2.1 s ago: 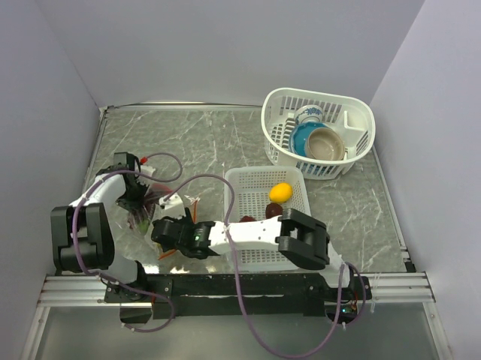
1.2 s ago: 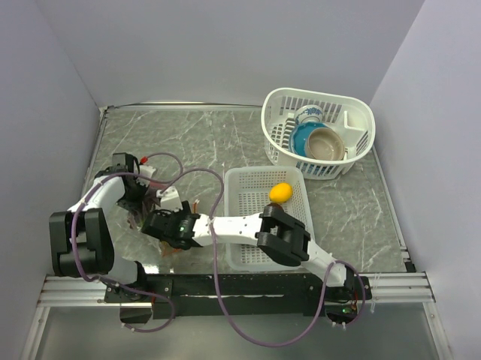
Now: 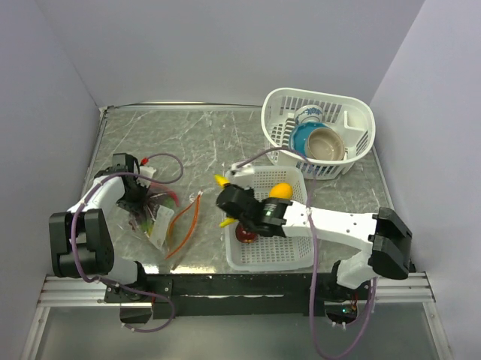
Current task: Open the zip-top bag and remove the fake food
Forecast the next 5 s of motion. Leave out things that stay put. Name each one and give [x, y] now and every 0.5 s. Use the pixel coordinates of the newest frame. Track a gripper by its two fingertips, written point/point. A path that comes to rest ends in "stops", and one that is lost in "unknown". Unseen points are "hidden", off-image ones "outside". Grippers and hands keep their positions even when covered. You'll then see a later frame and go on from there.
clear zip-top bag with orange seal: [164, 223] [168, 222] [176, 219] [176, 224] [177, 230] [177, 226] [177, 222] [172, 225] [165, 225] stops
yellow banana: [227, 201] [268, 204] [265, 205] [264, 205] [264, 205] [264, 205] [263, 206] [256, 206] [249, 205] [255, 205] [261, 206]
yellow-green starfruit: [154, 232] [160, 230] [172, 224] [183, 230] [188, 231] [185, 231] [181, 230] [181, 231] [177, 228] [175, 228] [171, 227]
red chili pepper: [166, 196] [172, 195] [180, 194] [186, 200] [188, 204] [189, 202] [189, 196] [183, 196] [175, 194] stops
bunch of dark red grapes: [143, 213] [148, 210] [158, 201] [164, 207] [167, 220] [167, 215] [167, 207] [160, 214] [153, 217] stops
bunch of green grapes: [151, 221] [154, 221] [159, 218] [169, 226] [173, 233] [171, 231] [168, 225] [169, 227] [166, 224] stops
shallow white perforated basket: [268, 218] [268, 218] [268, 218] [268, 218] [268, 218] [268, 218] [267, 218] [261, 217] [253, 215] [260, 213] [266, 212]
yellow lemon: [280, 193] [280, 193] [280, 193] [280, 193] [280, 193] [280, 193] [279, 193] [272, 192] [264, 190] [268, 189] [273, 187]
dark purple plum: hidden hidden [285, 210] [285, 210] [285, 210] [285, 210] [284, 210] [277, 211] [268, 208] [273, 207] [278, 207]
red apple: [247, 231] [248, 232] [247, 232] hidden hidden hidden hidden [241, 228] [234, 227] hidden hidden
robot's left gripper: [135, 212]/[135, 212] [141, 202]/[141, 202] [156, 192]/[156, 192] [158, 205]/[159, 206] [143, 201]/[164, 210] [158, 206]/[158, 206] [159, 180]/[159, 180] [149, 206]/[149, 206] [138, 215]/[138, 215] [138, 213]/[138, 213] [134, 212]/[134, 212]
robot's right gripper: [230, 201]/[239, 199] [252, 200]/[278, 199] [222, 211]/[249, 204] [213, 216]/[239, 208] [213, 216]/[239, 208] [212, 216]/[238, 208] [208, 223]/[232, 214] [198, 229]/[222, 219] [197, 227]/[220, 217] [218, 213]/[242, 206] [184, 224]/[207, 212]

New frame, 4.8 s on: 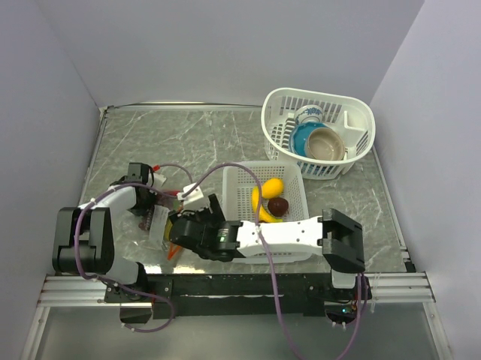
clear zip-top bag with orange seal: [164, 223] [161, 220] [160, 218] [159, 218] [159, 218] [160, 219] [159, 218] [158, 217] [159, 218] [163, 217] [171, 216]
yellow-green starfruit: [172, 228] [169, 224] hidden hidden hidden [167, 223] hidden [163, 229] [164, 229] [179, 213] hidden
bunch of green grapes: [165, 222] [164, 218] hidden [170, 208] [170, 206] [167, 213] hidden hidden hidden [168, 215] [176, 215]
robot's right gripper: [185, 218]/[210, 207] [181, 230]/[202, 216] [169, 231]/[189, 215] [162, 233]/[181, 215] [168, 232]/[173, 228] [178, 227]/[188, 219] [162, 228]/[184, 212] [153, 229]/[170, 212] [164, 227]/[168, 223] [183, 211]/[189, 207] [240, 186]/[248, 185]

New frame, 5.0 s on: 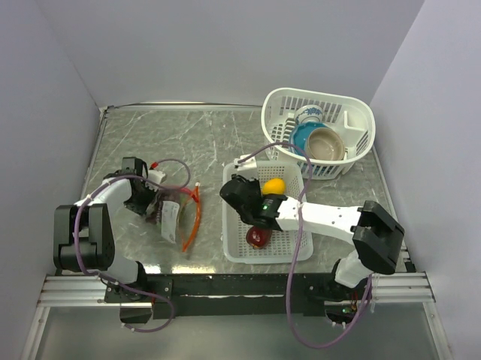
red chili pepper: [180, 193] [180, 192] [174, 191] [171, 190] [169, 189] [168, 189] [168, 189] [173, 204] stops
bunch of green grapes: [177, 214] [177, 214] hidden hidden [170, 213] [170, 213] [170, 213] [172, 220] [170, 226] stops
robot's left gripper: [143, 214]/[143, 214] [142, 214]/[142, 214] [136, 207]/[136, 207] stops
robot's right gripper: [242, 187]/[250, 185] [213, 197]/[238, 188] [177, 217]/[194, 206] [168, 210]/[188, 199] [183, 194]/[201, 184] [185, 194]/[190, 191] [187, 193]/[187, 193] [199, 203]/[199, 203] [187, 214]/[201, 207] [186, 214]/[194, 208] [188, 210]/[197, 203]

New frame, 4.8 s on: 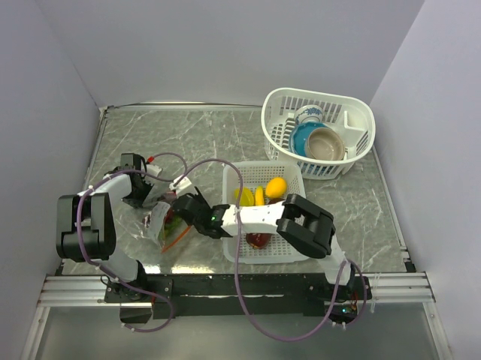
red chili pepper: [171, 207] [171, 207] [171, 207] [171, 207] [179, 197] [201, 193] hidden [254, 198] stops
bunch of green grapes: [171, 226] [172, 224] [172, 223] [172, 223] [172, 214] [174, 210] [177, 211] [177, 211] hidden [168, 225] [170, 227]
robot's left gripper: [136, 207]/[136, 207] [136, 207]/[136, 207] [136, 207]/[136, 207] [136, 207]/[136, 207] [136, 207]/[136, 207] [136, 207]/[136, 207] [135, 207]/[135, 207] [136, 207]/[136, 207] [136, 207]/[136, 207] [146, 205]/[146, 205] [154, 207]/[154, 207]
robot's right gripper: [187, 211]/[197, 204] [187, 210]/[194, 204] [191, 208]/[191, 208] [189, 212]/[195, 208] [197, 208]/[197, 208] [219, 211]/[219, 211] [265, 199]/[278, 199] [206, 205]/[230, 195] [178, 221]/[196, 207] [154, 222]/[174, 204] [157, 217]/[168, 208]

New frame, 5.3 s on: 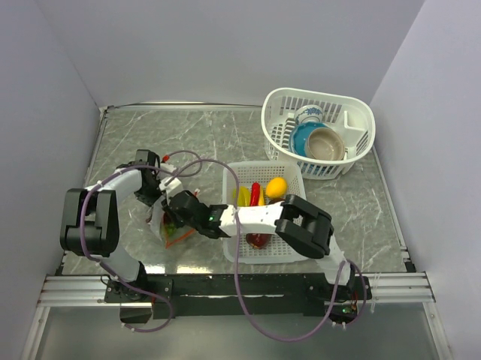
bunch of dark red grapes: [165, 216] [191, 223] [218, 215] [244, 209] [252, 214] stops
bunch of green grapes: [171, 228] [192, 234] [195, 229] [195, 229] [195, 229] hidden hidden hidden hidden [193, 215] [224, 196]
red apple: [258, 236] [258, 236] [260, 237] [260, 237] hidden hidden [271, 241] stops
robot's left gripper: [154, 208]/[154, 208] [147, 205]/[147, 205] [146, 205]/[146, 205] [146, 205]/[146, 205] [146, 205]/[146, 205] [145, 205]/[145, 205] [145, 205]/[145, 205] [145, 205]/[145, 205] [145, 205]/[145, 205] [141, 207]/[141, 207] [145, 203]/[145, 203]
robot's right gripper: [169, 213]/[172, 211] [193, 215]/[195, 213] [218, 197]/[221, 195] [245, 184]/[262, 179] [222, 201]/[247, 189] [189, 253]/[203, 233] [184, 236]/[199, 217] [176, 238]/[190, 221] [182, 235]/[187, 228] [193, 219]/[200, 212] [240, 197]/[249, 193]

